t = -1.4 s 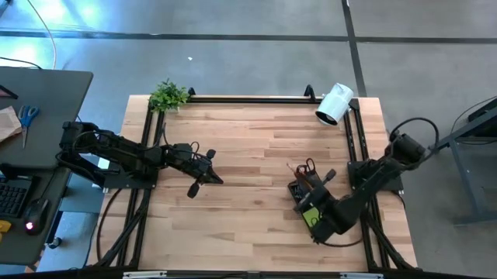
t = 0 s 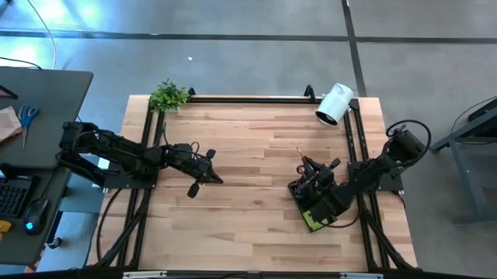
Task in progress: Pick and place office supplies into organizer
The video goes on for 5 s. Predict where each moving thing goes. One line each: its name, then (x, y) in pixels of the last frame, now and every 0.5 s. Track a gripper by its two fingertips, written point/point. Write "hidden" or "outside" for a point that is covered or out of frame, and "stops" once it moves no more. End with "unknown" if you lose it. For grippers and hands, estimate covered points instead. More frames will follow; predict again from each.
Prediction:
orange pencil: (305, 161) (304, 159) (305, 167) (306, 177) (307, 180) stops
robot's left gripper: (223, 183)/(223, 184) (223, 183)/(223, 183) (223, 183)/(223, 184) (223, 183)/(223, 183) (225, 181)/(225, 181) (224, 182)/(224, 182) (223, 178)/(223, 178) (203, 154)/(203, 154) (196, 154)/(196, 154) (197, 162)/(197, 162) (196, 164)/(196, 164)
robot's right gripper: (302, 158)/(303, 157) (302, 156)/(303, 155) (300, 159)/(302, 158) (296, 171)/(299, 168) (291, 172)/(295, 169) (269, 179)/(271, 175) (257, 161)/(258, 156) (301, 147)/(301, 143) (314, 146)/(315, 142) (313, 152)/(314, 151) (312, 155)/(312, 155)

